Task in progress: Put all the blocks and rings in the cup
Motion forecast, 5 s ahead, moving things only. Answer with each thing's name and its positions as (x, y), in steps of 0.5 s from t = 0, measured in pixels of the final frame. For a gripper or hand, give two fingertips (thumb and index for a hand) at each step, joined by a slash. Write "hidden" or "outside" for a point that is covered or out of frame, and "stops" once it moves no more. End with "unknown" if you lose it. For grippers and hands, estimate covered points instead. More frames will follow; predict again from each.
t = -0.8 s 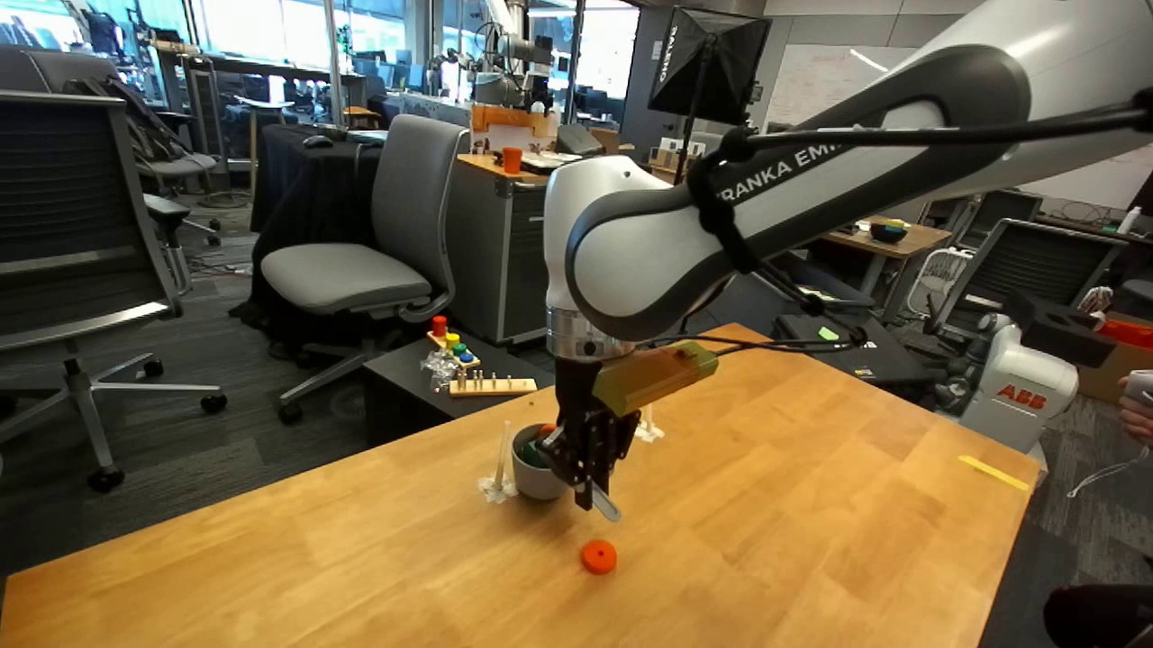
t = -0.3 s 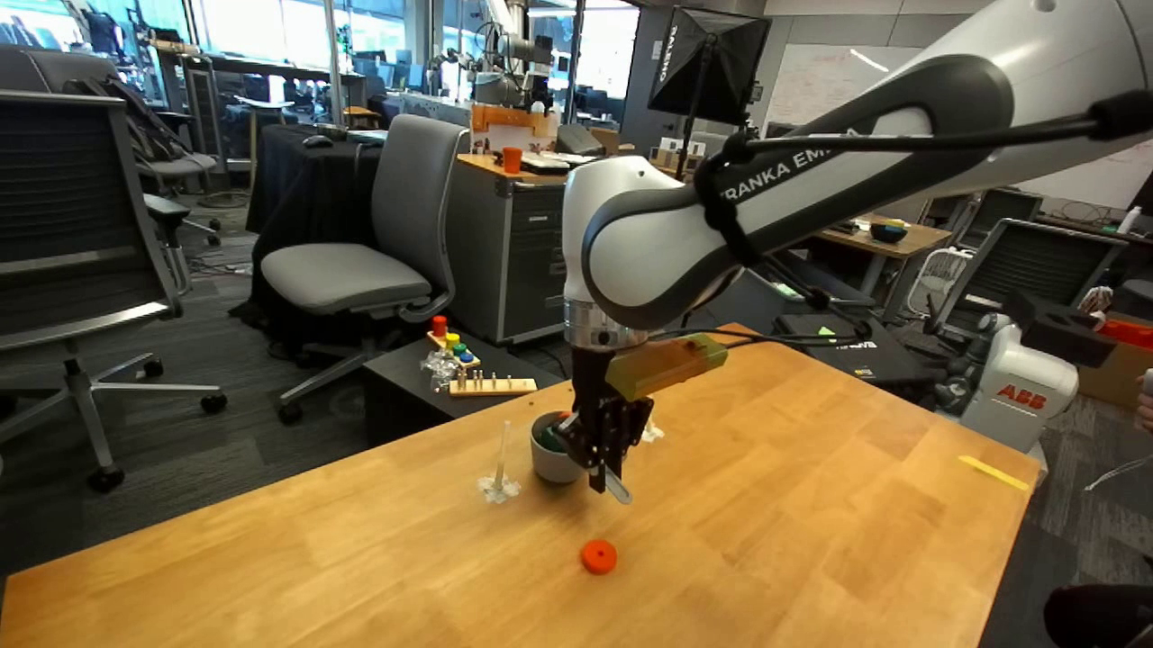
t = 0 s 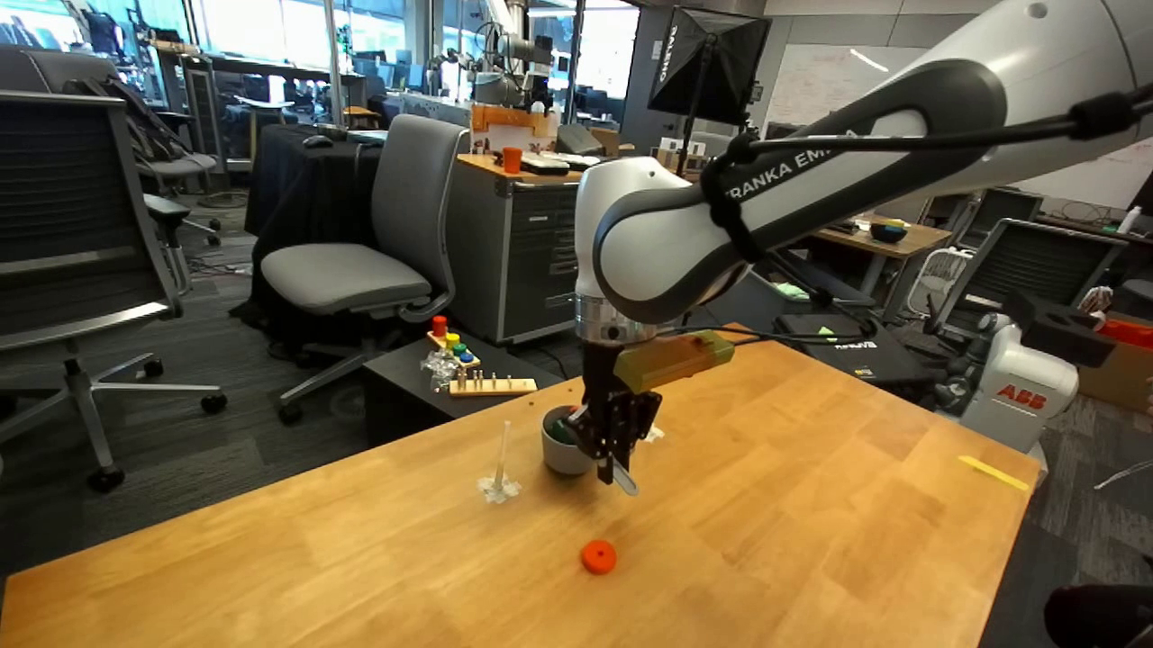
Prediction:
grey measuring cup: (575, 446) (597, 439) (607, 436) stops
gripper: (621, 474)/(608, 480) (641, 466)/(628, 471) (662, 463)/(629, 474) (663, 460)/(609, 479) (634, 453)/(574, 476) (640, 463)/(579, 490) (632, 532)/(572, 568) (620, 538)/(559, 577) (626, 532)/(567, 571) (629, 541)/(571, 581) (611, 548)/(584, 567)

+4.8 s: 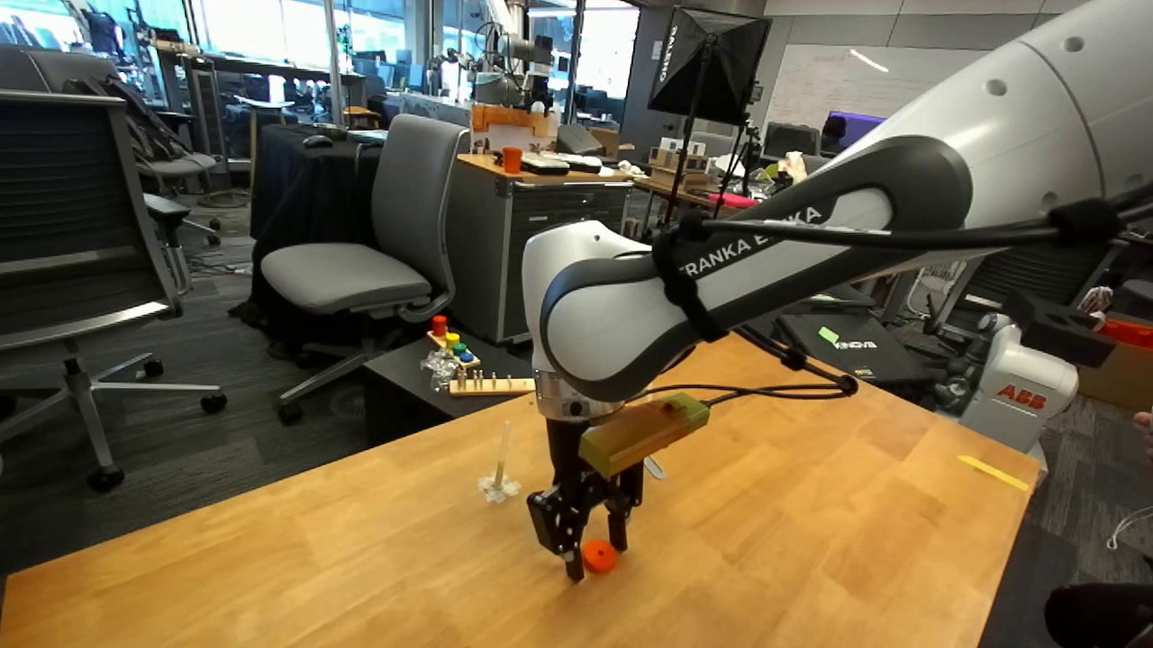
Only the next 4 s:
orange ring: (598, 556) (590, 530) (581, 503) (574, 475) (585, 419) (597, 371) (607, 357) (615, 374) (613, 396)
human hand: outside outside outside (1129, 349)/(1102, 363) (1097, 347)/(1069, 358) (1066, 349)/(1038, 358) (1038, 365)/(1012, 376) (1025, 388)/(1000, 394) (1015, 391)/(991, 399)
gripper: (619, 546)/(578, 574) (611, 546)/(586, 564) (599, 527)/(573, 544) (589, 469)/(562, 482) (601, 411)/(575, 420) (611, 368)/(585, 373) (622, 354)/(597, 358) (630, 373)/(606, 377) (627, 397)/(604, 402)

